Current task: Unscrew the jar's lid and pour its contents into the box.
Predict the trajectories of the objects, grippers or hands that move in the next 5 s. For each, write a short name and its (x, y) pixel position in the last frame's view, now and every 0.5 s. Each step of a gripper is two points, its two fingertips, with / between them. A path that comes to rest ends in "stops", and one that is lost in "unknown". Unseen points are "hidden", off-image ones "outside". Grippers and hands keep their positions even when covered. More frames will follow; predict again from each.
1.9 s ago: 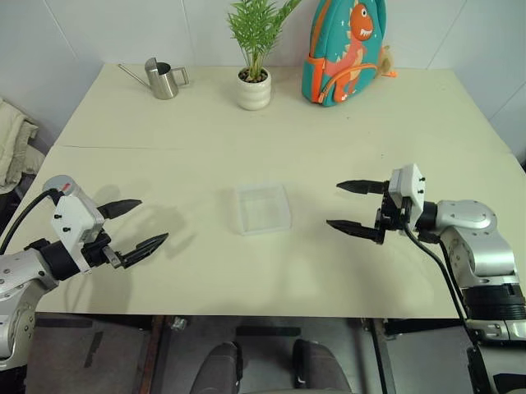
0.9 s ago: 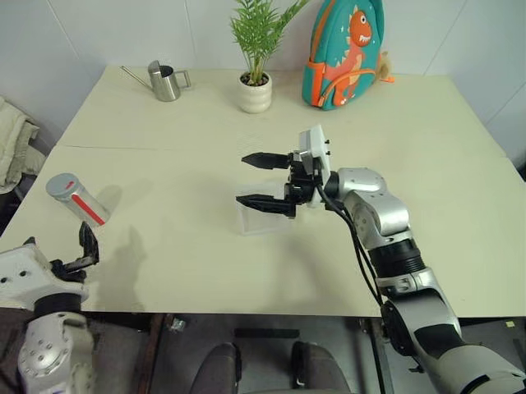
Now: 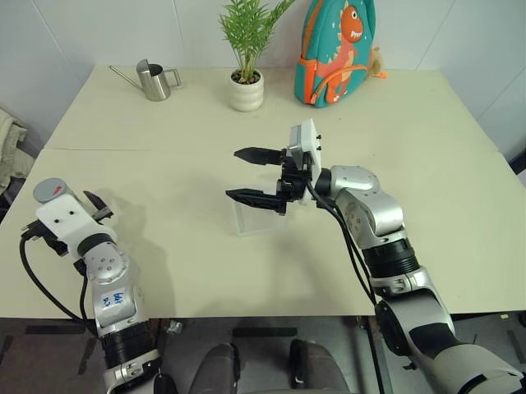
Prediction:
silver jar with red stripe: (69, 207) (67, 208) (68, 208) (140, 194) (195, 197) (213, 202) (214, 201) (218, 200) (221, 203) (222, 201) (221, 195)
gray lid with red arrow: (50, 190) (48, 191) (50, 191) (129, 170) (190, 172) (209, 178) (210, 177) (215, 177) (219, 180) (219, 177) (215, 169)
left gripper: (39, 207)/(84, 190) (27, 199)/(71, 181) (39, 195)/(69, 187) (133, 175)/(158, 181) (202, 175)/(220, 190) (222, 181)/(237, 198) (224, 180)/(238, 199) (233, 179)/(244, 202) (242, 182)/(250, 209) (243, 179)/(250, 206) (241, 172)/(249, 197)
right gripper: (233, 154)/(225, 192) (240, 155)/(230, 191) (242, 154)/(231, 190) (236, 144)/(222, 182) (216, 152)/(202, 192) (207, 156)/(192, 193) (209, 153)/(194, 188) (208, 156)/(203, 191) (208, 163)/(214, 197) (205, 160)/(210, 197) (201, 151)/(200, 191)

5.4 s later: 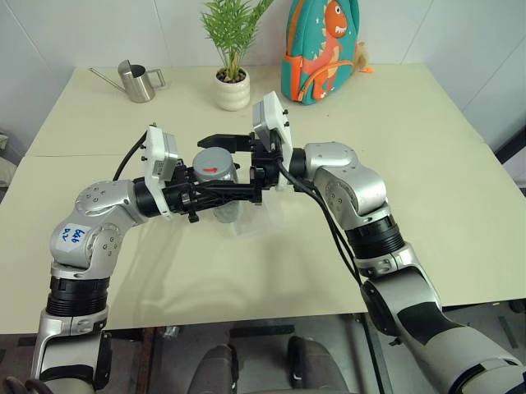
silver jar with red stripe: (220, 190) (217, 190) (215, 197) (216, 202) (220, 205) (218, 201) (218, 202) (218, 201) (216, 197) stops
gray lid with red arrow: (213, 163) (210, 164) (210, 172) (211, 177) (215, 180) (214, 177) (214, 178) (214, 177) (212, 173) stops
left gripper: (239, 166)/(247, 190) (235, 167)/(243, 191) (235, 175)/(243, 198) (237, 181)/(245, 203) (239, 183)/(248, 206) (237, 179)/(246, 202) (238, 181)/(246, 204) (238, 180)/(246, 202) (236, 176)/(244, 198) stops
right gripper: (197, 144)/(192, 186) (194, 139)/(192, 183) (240, 125)/(236, 164) (237, 123)/(238, 168) (202, 148)/(201, 193) (208, 150)/(208, 194) (244, 134)/(243, 173) (223, 143)/(222, 186) (207, 149)/(207, 193) (226, 140)/(223, 179) (241, 121)/(240, 159)

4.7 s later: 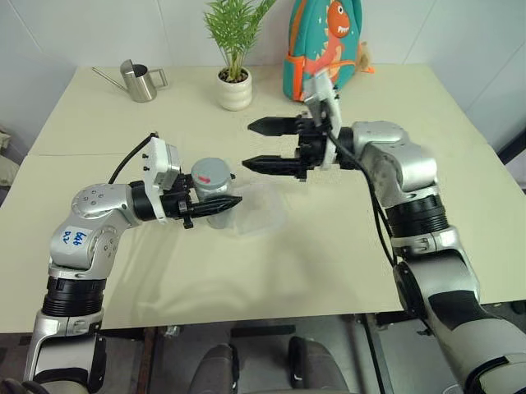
silver jar with red stripe: (215, 197) (213, 199) (216, 201) (216, 201) (217, 203) (210, 200) (208, 189) (209, 163) (226, 148) (245, 142) (242, 139)
gray lid with red arrow: (210, 173) (209, 175) (211, 178) (212, 178) (220, 132) (342, 153) (357, 185) (358, 188) (366, 190) stops
left gripper: (235, 176)/(242, 198) (233, 178)/(241, 200) (236, 181)/(244, 203) (236, 181)/(244, 203) (236, 182)/(244, 205) (228, 180)/(238, 202) (226, 169)/(236, 190) (223, 150)/(233, 160) (238, 157)/(245, 133) (265, 151)/(272, 140) (261, 147)/(269, 137)
right gripper: (247, 126)/(242, 163) (238, 118)/(238, 157) (197, 161)/(200, 205) (199, 163)/(200, 195) (207, 117)/(206, 142) (339, 144)/(326, 154) (358, 172)/(336, 186) (330, 174)/(319, 205) (323, 191)/(310, 221) (321, 191)/(307, 220) (317, 191)/(303, 219)

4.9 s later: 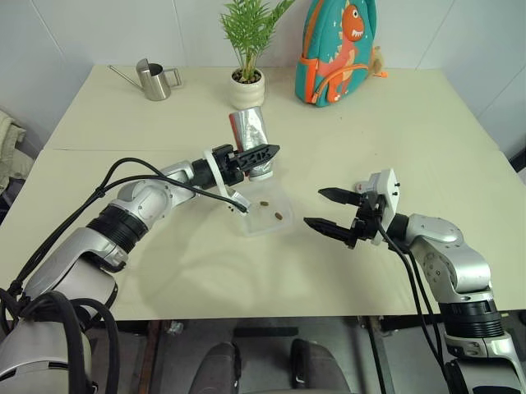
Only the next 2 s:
silver jar with red stripe: (251, 143) (193, 140) (117, 188) (112, 198) (108, 207)
left gripper: (273, 153)/(280, 146) (202, 138)/(214, 122) (102, 175)/(134, 179) (91, 198)/(128, 206) (80, 234)/(118, 249)
right gripper: (317, 191)/(303, 218) (319, 189)/(306, 218) (324, 178)/(312, 210) stops

